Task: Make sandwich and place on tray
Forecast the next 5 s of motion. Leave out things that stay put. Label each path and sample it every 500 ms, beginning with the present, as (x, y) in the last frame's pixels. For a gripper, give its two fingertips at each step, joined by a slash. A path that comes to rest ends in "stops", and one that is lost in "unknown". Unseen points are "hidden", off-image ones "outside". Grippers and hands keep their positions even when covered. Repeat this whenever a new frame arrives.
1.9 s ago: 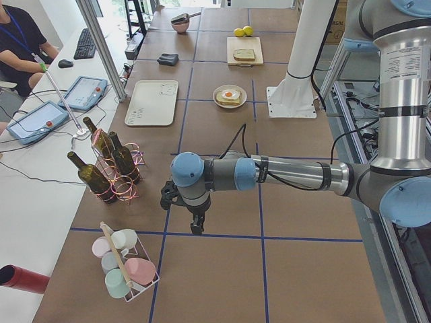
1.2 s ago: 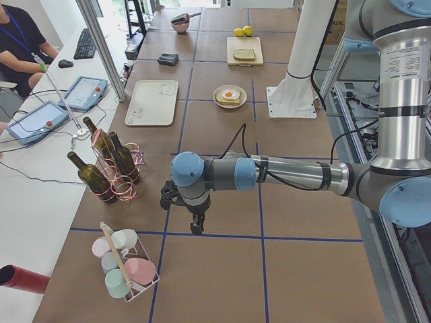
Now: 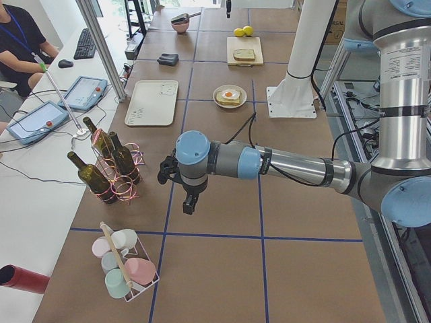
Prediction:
plain bread slice: (244, 55) (244, 55) (244, 55) (244, 55) (244, 54) (245, 54) (243, 56) (239, 61) (236, 73) (233, 84) (231, 92)
robot's left gripper: (192, 210)/(201, 188) (186, 203)/(197, 182) (184, 201)/(196, 180) (183, 200)/(195, 179) (183, 200)/(195, 179) (183, 200)/(195, 179) (185, 197)/(196, 176) stops
robot's right gripper: (230, 20)/(230, 16) (234, 37)/(234, 34) (241, 52)/(242, 48) (244, 55)/(245, 51) (245, 54)/(245, 53) (246, 53)/(246, 53) (246, 51)/(246, 51) (241, 59)/(241, 59) (237, 78)/(237, 78) (233, 87)/(234, 87) (231, 88)/(231, 88)

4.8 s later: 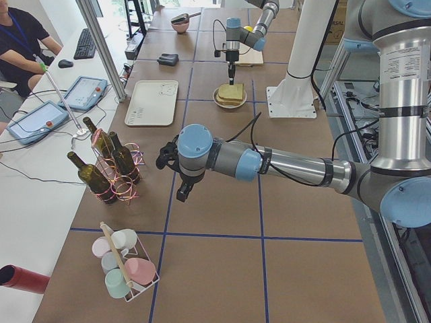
robot's left gripper: (185, 196)/(197, 175) (185, 195)/(197, 174) (183, 189)/(195, 169) (196, 155)/(203, 137) (213, 125)/(215, 109) (225, 113)/(226, 100) (234, 111)/(234, 102) (234, 111)/(235, 104) (233, 112)/(234, 105) (233, 111)/(233, 106) (232, 110)/(232, 109)
robot's right gripper: (232, 88)/(232, 88) (231, 88)/(231, 88) (230, 88)/(231, 87) (220, 69)/(224, 68) (217, 45)/(220, 43) (220, 37)/(222, 35) stops

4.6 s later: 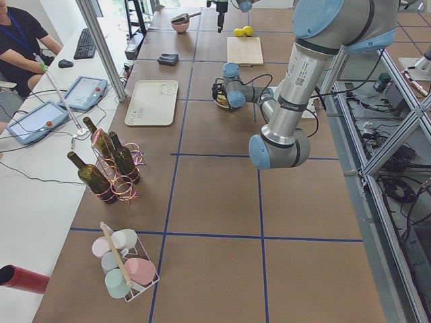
plain bread slice: (228, 93) (222, 90) (216, 88) (210, 86) (190, 87) (170, 90) (161, 91) (153, 93) stops
round plate with egg on toast: (229, 96) (223, 94) (217, 91) (210, 88) (191, 90) (171, 92) (162, 94) (153, 95) (149, 97) stops
robot's left gripper: (232, 111)/(233, 106) (231, 110)/(232, 109) (223, 104)/(223, 104) (213, 98)/(213, 97) (194, 97)/(193, 97) (175, 102)/(175, 101) (163, 106)/(163, 105) (158, 108)/(158, 107) (159, 108)/(158, 107) (162, 108)/(161, 106) (161, 107)/(158, 99)

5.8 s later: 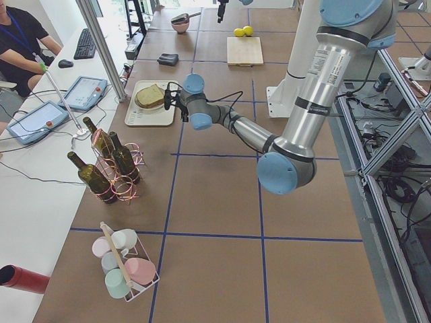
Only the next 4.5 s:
robot's left gripper: (183, 120)/(184, 112) (184, 159)/(190, 150) (178, 206)/(190, 187) (200, 234)/(209, 209) (204, 245)/(213, 220) (200, 246)/(210, 221) (200, 244)/(210, 220) (201, 238)/(209, 213) stops
robot's right gripper: (221, 26)/(223, 24) (226, 18)/(226, 14) (230, 7)/(229, 1) (231, 5)/outside (231, 5)/(231, 0) (230, 8)/(230, 3) stops

